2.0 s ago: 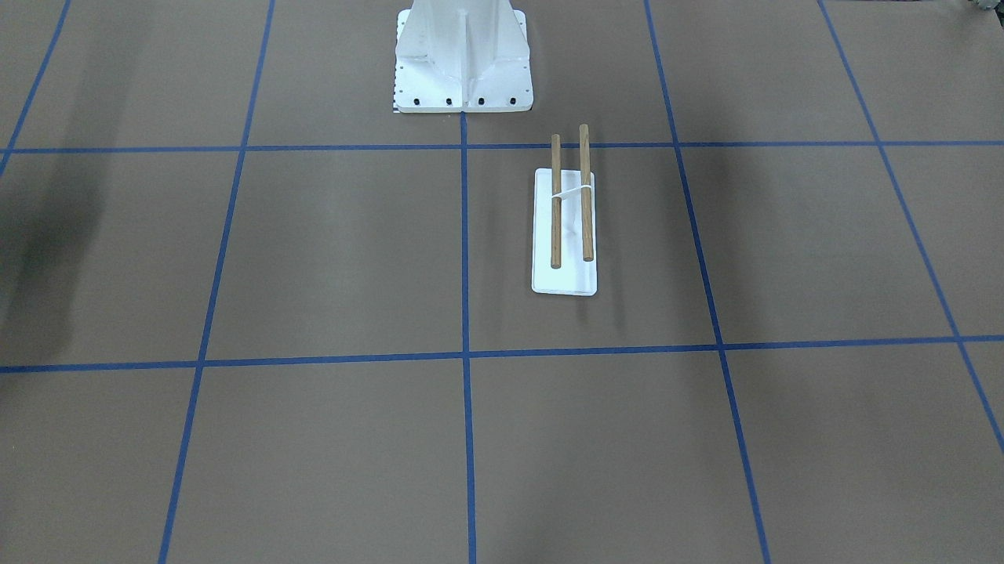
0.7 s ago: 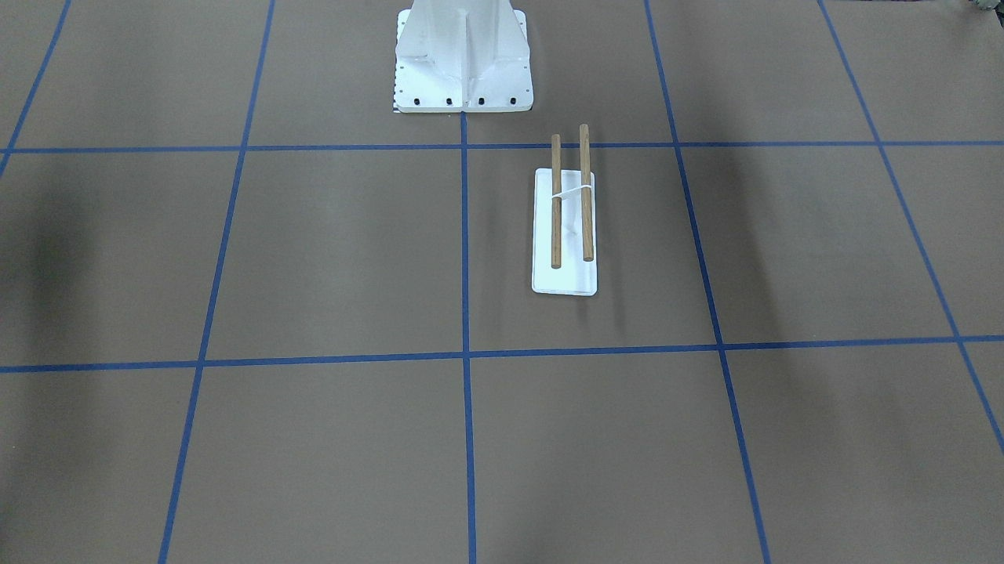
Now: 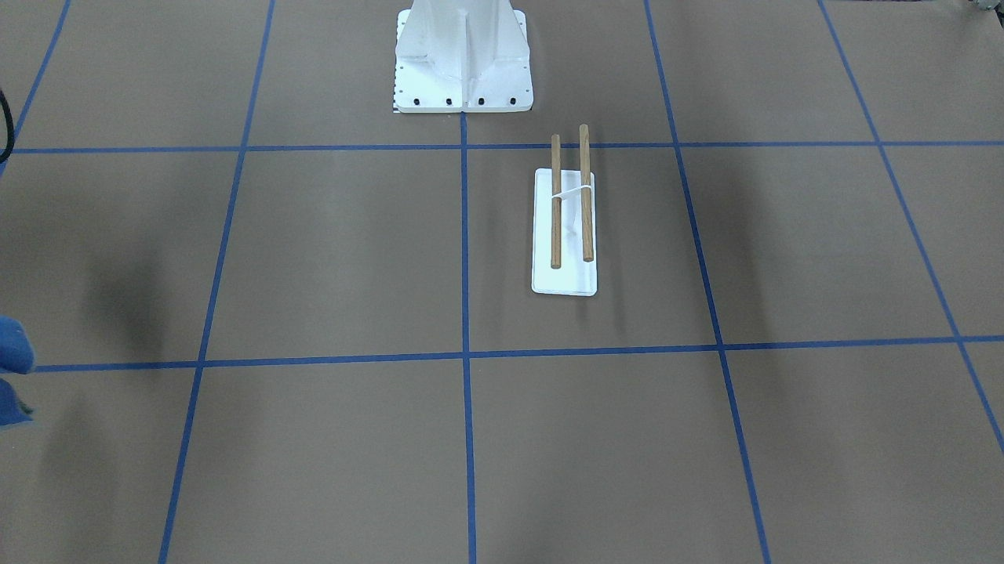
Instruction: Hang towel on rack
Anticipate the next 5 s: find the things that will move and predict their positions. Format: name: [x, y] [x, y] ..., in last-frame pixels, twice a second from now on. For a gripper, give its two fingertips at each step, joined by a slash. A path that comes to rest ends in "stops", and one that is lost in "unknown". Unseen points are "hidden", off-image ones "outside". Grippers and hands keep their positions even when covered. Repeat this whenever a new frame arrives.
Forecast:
blue towel: [5, 368] [138, 327] [257, 289] [350, 255] [385, 262] [412, 264] [425, 257] [430, 256] [445, 255] [465, 253] [486, 252]
robot's left gripper: outside [914, 311]/[875, 303] [707, 285]/[679, 304] [594, 252]/[561, 279] [532, 233]/[495, 260] [507, 232]/[470, 261] [496, 243]/[461, 271] [475, 250]/[461, 261] [467, 251]/[466, 252] [468, 243]/[468, 244] [498, 227]/[498, 228]
robot's right gripper: outside [116, 289]/[114, 290] [241, 253]/[239, 254] [331, 226]/[330, 227] [382, 234]/[380, 235] [407, 238]/[406, 239] [421, 230]/[420, 231] [426, 226]/[425, 227] [424, 227]/[423, 228] [413, 230]/[382, 244] [355, 252]/[286, 278]

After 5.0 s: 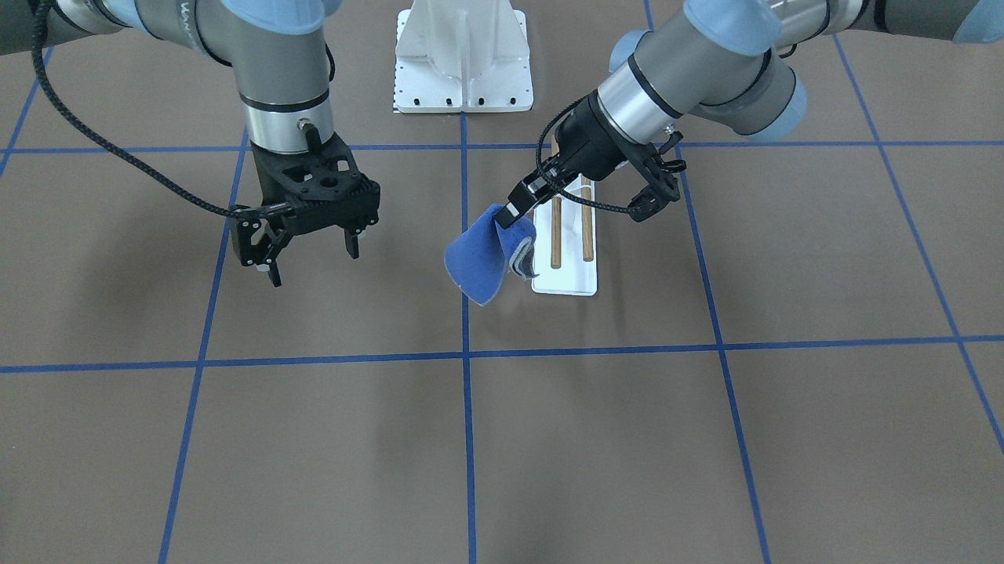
blue towel: [488, 252] [492, 230] [526, 219] [554, 213] [568, 217] [577, 219] stops
robot's left gripper: [499, 224]/[499, 225] [493, 174]/[492, 174] [520, 165]/[520, 165] [589, 181]/[589, 181] [616, 192]/[616, 193] [642, 220]/[641, 220] [670, 242]/[651, 251] [765, 274]/[725, 286] [909, 293]/[850, 297] outside outside
robot's right gripper: [349, 256]/[279, 281] [283, 303]/[205, 328] [143, 366]/[56, 402] outside outside outside outside outside outside outside outside

